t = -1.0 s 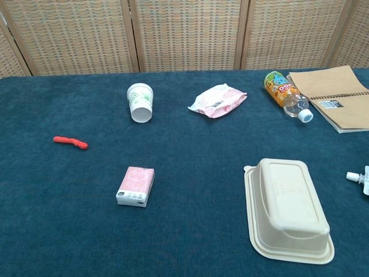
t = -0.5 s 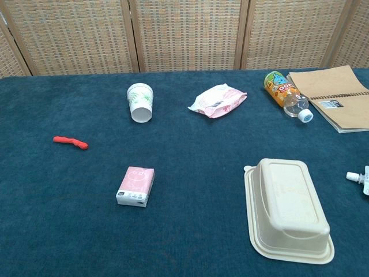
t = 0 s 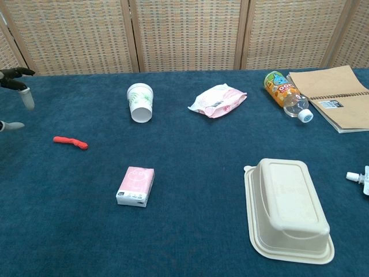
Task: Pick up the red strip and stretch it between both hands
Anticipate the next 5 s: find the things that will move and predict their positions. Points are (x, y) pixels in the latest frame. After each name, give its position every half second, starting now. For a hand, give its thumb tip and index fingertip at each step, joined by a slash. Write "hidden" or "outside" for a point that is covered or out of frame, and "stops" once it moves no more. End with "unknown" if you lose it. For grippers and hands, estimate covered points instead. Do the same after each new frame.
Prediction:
red clay strip: (72, 141) (72, 141) (72, 141) (72, 141) (72, 138) (72, 133) (86, 121) (131, 94) (194, 83) (228, 81) (238, 81)
left robot hand: (24, 125)/(31, 109) (54, 138)/(61, 128) (58, 142)/(63, 134) (62, 142)/(66, 137) (65, 140)/(67, 135) (65, 136)/(67, 131) (81, 128)/(82, 122) (128, 111)/(127, 102) (190, 104)/(189, 96) (222, 103)/(219, 96) (232, 105)/(228, 97)
right robot hand: outside outside outside outside outside outside outside (368, 107)/(366, 59) (316, 100)/(283, 48) (257, 90)/(237, 56) (236, 85)/(221, 63)

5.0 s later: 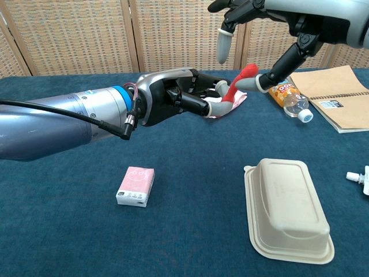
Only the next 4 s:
red clay strip: (238, 81) (238, 80) (236, 78) (236, 76) (236, 75) (217, 70) (259, 54) (312, 65) (324, 84)
left robot hand: (232, 105)/(228, 97) (232, 104)/(228, 97) (230, 103)/(227, 96) (229, 102)/(226, 95) (222, 98)/(219, 91) (182, 88)/(181, 80) (127, 75)/(126, 68) (65, 54)/(64, 47) (14, 47)/(14, 40)
right robot hand: (236, 85)/(221, 63) (237, 83)/(226, 66) (237, 82)/(232, 72) (238, 76)/(235, 72) (245, 69)/(243, 65) (264, 55)/(262, 51) (296, 48)/(294, 45) (338, 51)/(337, 49) (351, 70)/(348, 67)

